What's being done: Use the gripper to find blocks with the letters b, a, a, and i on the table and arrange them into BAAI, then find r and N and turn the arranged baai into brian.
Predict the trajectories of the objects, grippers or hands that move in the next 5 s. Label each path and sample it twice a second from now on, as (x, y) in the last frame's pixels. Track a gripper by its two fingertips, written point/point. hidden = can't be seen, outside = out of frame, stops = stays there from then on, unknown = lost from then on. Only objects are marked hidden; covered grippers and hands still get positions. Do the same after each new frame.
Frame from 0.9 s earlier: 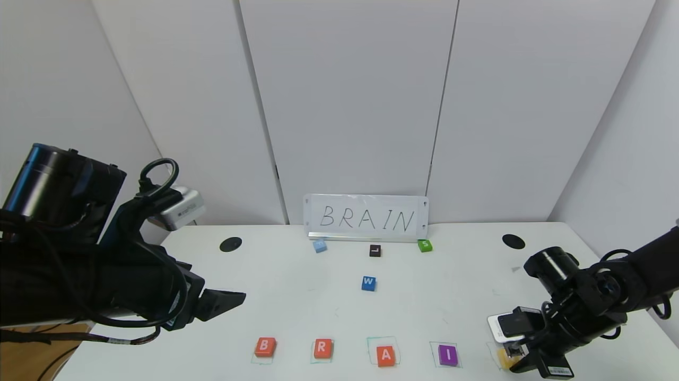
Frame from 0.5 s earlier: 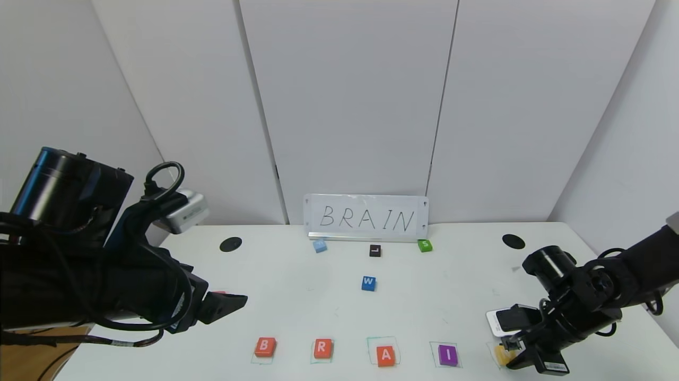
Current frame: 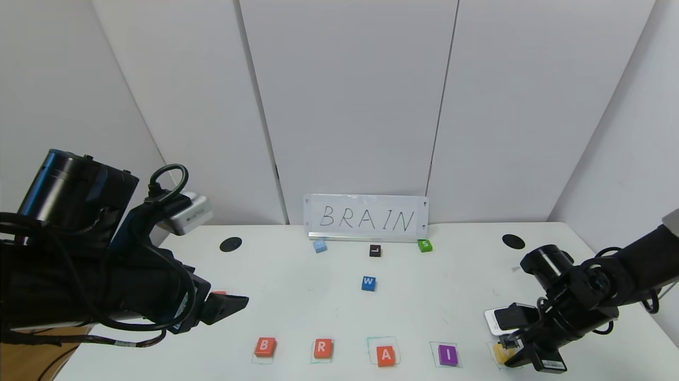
robot's left gripper: (189, 275)/(243, 303) (190, 276)/(243, 303) (190, 277)/(243, 305) (190, 276)/(243, 304) (189, 276)/(243, 306) (185, 272)/(240, 302) (135, 254)/(200, 267) (39, 237)/(124, 249) outside stops
robot's right gripper: (513, 370)/(506, 353) (512, 370)/(505, 353) outside/(502, 344) outside/(515, 340) (504, 376)/(508, 328) (496, 293)/(540, 277) (556, 260)/(613, 252) (648, 232)/outside outside stops

